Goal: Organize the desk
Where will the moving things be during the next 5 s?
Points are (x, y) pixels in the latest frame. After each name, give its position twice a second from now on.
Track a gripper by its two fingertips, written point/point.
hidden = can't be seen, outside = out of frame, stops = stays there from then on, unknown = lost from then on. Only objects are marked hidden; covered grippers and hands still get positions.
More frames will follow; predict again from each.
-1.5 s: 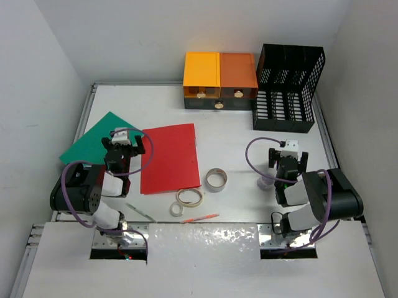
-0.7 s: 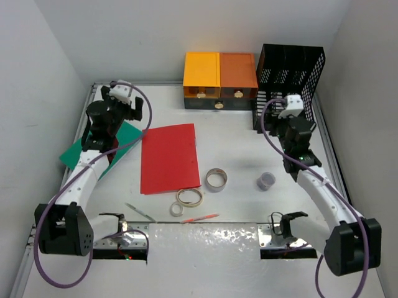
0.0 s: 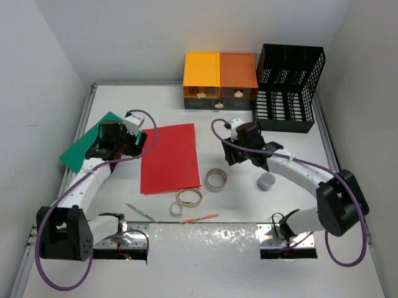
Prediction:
small clear jar of paper clips: (266, 181) (266, 181) (266, 181) (266, 181) (266, 181) (266, 181) (266, 181) (266, 181) (266, 180) (264, 174) (254, 150)
clear drawer with gold knob: (239, 91) (239, 91) (239, 91) (239, 91) (239, 91) (240, 102) (240, 110) stops
robot's left gripper: (125, 139)/(141, 147) (119, 148)/(136, 154) (118, 145)/(135, 150) (120, 146)/(136, 152) stops
robot's right gripper: (226, 158)/(237, 152) (220, 113)/(233, 111) (231, 93)/(244, 93) (234, 94)/(244, 94) (236, 93)/(243, 94) (237, 107)/(244, 107) (230, 134)/(252, 129) (255, 170)/(278, 167) (254, 177)/(275, 175) (258, 180)/(271, 179) (244, 127)/(257, 124)

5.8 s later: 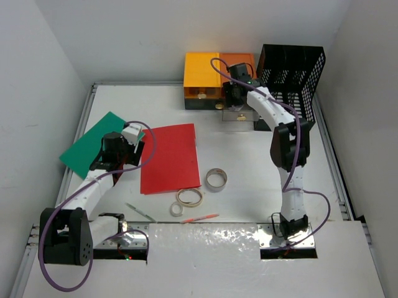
clear drawer with gold knob: (240, 110) (240, 110) (240, 110) (239, 106) (239, 97) (239, 91) stops
robot's left gripper: (121, 148)/(137, 154) (121, 148)/(137, 154) (121, 148)/(137, 154) (121, 148)/(137, 154) (121, 150)/(137, 155) (120, 146)/(136, 152) (147, 107)/(161, 116) (188, 101)/(201, 106) (195, 92)/(210, 94) (196, 95)/(208, 96) (199, 94)/(206, 94)
robot's right gripper: (231, 105)/(243, 102) (229, 105)/(248, 100) (250, 107)/(251, 107) (240, 123)/(240, 123) (236, 101)/(236, 101) (237, 95)/(237, 95) (237, 101)/(249, 101) (256, 131)/(268, 133) stops

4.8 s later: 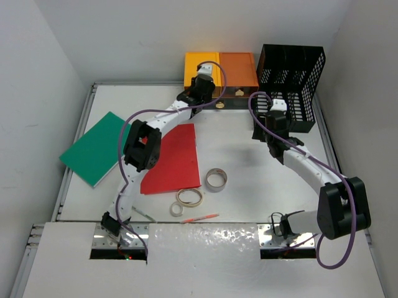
clear drawer with gold knob: (203, 92) (202, 93) (199, 103) (197, 110) stops
robot's left gripper: (199, 94)/(206, 94) (199, 96)/(206, 96) (195, 108)/(202, 109) (190, 120)/(200, 122) (180, 125)/(196, 131) (180, 184)/(180, 194) (177, 198)/(176, 208) (179, 198)/(179, 209) (176, 196)/(176, 206) (173, 195)/(174, 205) (165, 193)/(165, 203)
robot's right gripper: (256, 130)/(269, 131) (255, 132)/(268, 133) (250, 134)/(262, 135) (250, 134)/(262, 135) (247, 137)/(261, 137) (245, 141)/(258, 141) (246, 142)/(260, 141) (247, 144)/(261, 143) stops

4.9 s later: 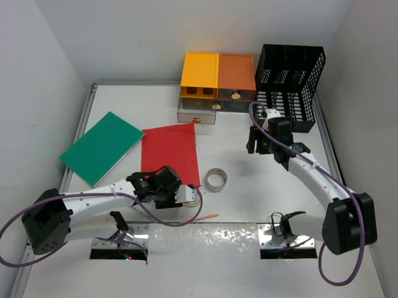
pale green pen: (141, 213) (141, 213) (141, 213) (141, 213) (141, 213) (141, 213) (141, 213) (142, 213) (142, 212) (143, 211) (147, 206)
robot's left gripper: (169, 193)/(169, 204) (154, 195)/(152, 205) (136, 201)/(132, 209) (148, 203)/(142, 211) (152, 199)/(147, 207) (146, 202)/(140, 210) (156, 198)/(151, 207) (149, 198)/(139, 219) (145, 197)/(135, 217) (149, 194)/(139, 214) (154, 194)/(144, 212)
robot's right gripper: (247, 146)/(262, 145) (247, 145)/(261, 145) (246, 146)/(260, 145) (245, 150)/(259, 149) (242, 150)/(255, 148) (230, 151)/(244, 146) (230, 153)/(243, 147) (227, 155)/(240, 149) (229, 152)/(243, 145) (234, 150)/(249, 142) (236, 149)/(251, 141)

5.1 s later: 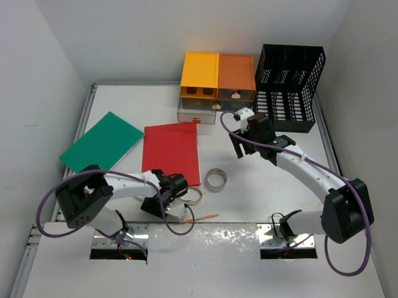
pale green pen: (148, 204) (149, 199) (157, 197) hidden (190, 97) (192, 102) (199, 106) stops
robot's left gripper: (152, 196)/(146, 209) (149, 199)/(149, 200) (158, 197)/(157, 199) (185, 135)/(185, 137) (196, 92)/(197, 93) (193, 97)/(197, 100) (189, 97)/(198, 104) (153, 96)/(166, 104) (121, 134)/(135, 138) (117, 129)/(132, 133) (117, 129)/(132, 133)
robot's right gripper: (236, 149)/(252, 141) (237, 147)/(253, 139) (237, 147)/(254, 139) (240, 144)/(257, 137) (242, 147)/(260, 142) (242, 150)/(259, 144) (232, 158)/(249, 149) (210, 187)/(221, 167) (205, 212)/(207, 203) (206, 215)/(207, 205) (203, 226)/(203, 212)

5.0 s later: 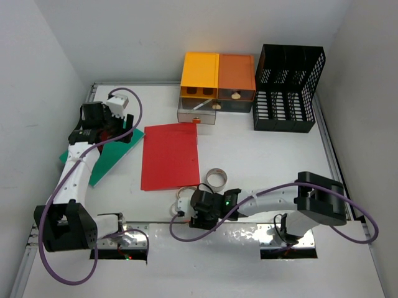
orange pen: (200, 219) (200, 220) (200, 219) (192, 207) hidden hidden (206, 204) (204, 182) hidden hidden (197, 109)
small clear tape roll: (177, 210) (177, 210) (175, 209) (170, 200) (166, 194) stops
thin beige tape roll: (190, 195) (190, 195) (190, 195) hidden hidden hidden hidden (193, 184) stops
robot's right gripper: (203, 226)/(203, 212) (202, 225)/(202, 213) (200, 223)/(201, 215) (191, 208)/(192, 203) (187, 200)/(188, 194) (185, 201)/(185, 198) (197, 204)/(197, 203) (199, 175)/(199, 175) (191, 84)/(192, 84) (195, 94)/(195, 94) (195, 102)/(207, 94)

